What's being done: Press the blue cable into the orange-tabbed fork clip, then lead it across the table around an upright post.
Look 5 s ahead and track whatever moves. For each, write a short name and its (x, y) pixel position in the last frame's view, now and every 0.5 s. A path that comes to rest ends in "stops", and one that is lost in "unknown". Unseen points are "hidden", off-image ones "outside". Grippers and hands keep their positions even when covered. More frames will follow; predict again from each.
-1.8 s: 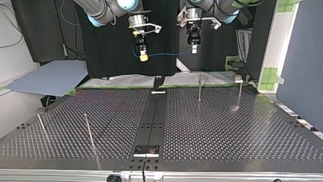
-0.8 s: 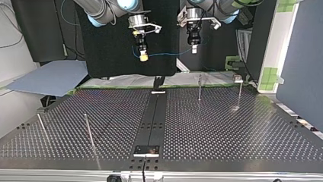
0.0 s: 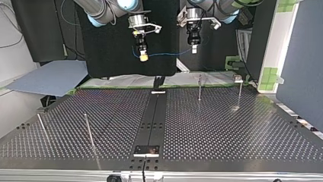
blue cable: (176, 54) (176, 54) (176, 54) (176, 54) (176, 53) (177, 52) (177, 52) (175, 58) (176, 67) (183, 70) (186, 67)
robot's left gripper: (194, 53) (194, 53) (194, 53) (194, 53) (195, 51) (195, 50) (195, 50) (197, 54) (203, 62) (208, 65) (209, 62)
robot's right gripper: (144, 58) (144, 58) (144, 58) (144, 58) (144, 57) (145, 57) (145, 57) (137, 65) (134, 76) (144, 80) (148, 82)

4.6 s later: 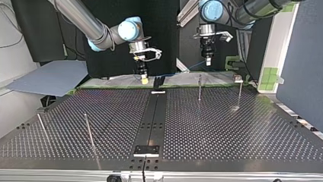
robot's left gripper: (209, 65) (208, 62) (205, 63) (204, 64) (204, 63) (201, 62) (199, 70) (209, 77) (209, 77) (207, 73) (208, 70)
robot's right gripper: (146, 81) (148, 81) (145, 73) (142, 74) (143, 71) (144, 71) (142, 74) stops

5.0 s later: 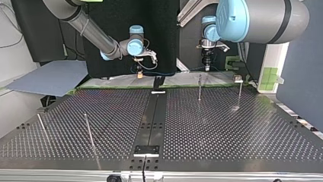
blue cable: (183, 72) (183, 74) (182, 74) (182, 73) (182, 74) (182, 76) (181, 78) stops
robot's left gripper: (208, 70) (208, 75) (208, 74) (208, 73) (208, 75) (208, 77) (207, 83) (209, 86) (212, 87) (217, 84) (213, 73)
robot's right gripper: (140, 74) (140, 75) (138, 75) (138, 75) (138, 76) (138, 77) (136, 78) (133, 80) stops

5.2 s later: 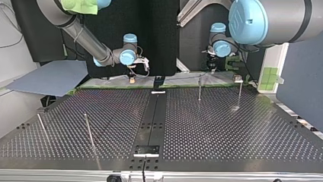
robot's left gripper: (211, 71) (211, 74) (208, 69) (205, 71) (205, 72) (206, 71) (204, 71) (197, 69) (189, 74) (189, 76) (191, 79)

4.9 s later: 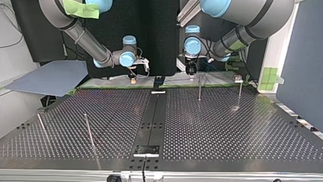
robot's left gripper: (191, 79) (190, 82) (190, 84) (190, 84) (190, 84) (191, 84) (191, 84) (190, 81) (188, 84) (188, 84) (185, 84)

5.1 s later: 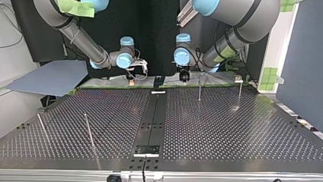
blue cable: (185, 80) (180, 85) (174, 92) (168, 99) (163, 103) (158, 107) (153, 113) (149, 119) (143, 125) (138, 128) (133, 130)
robot's left gripper: (185, 85) (182, 92) (181, 97) (180, 101) (178, 101) (176, 106) (173, 114) (166, 120) (158, 128) (153, 132) (150, 135)
robot's right gripper: (132, 82) (129, 89) (126, 96) (123, 105) (118, 115) (109, 125) (101, 128) (94, 129) (82, 131) (71, 132) (62, 132)

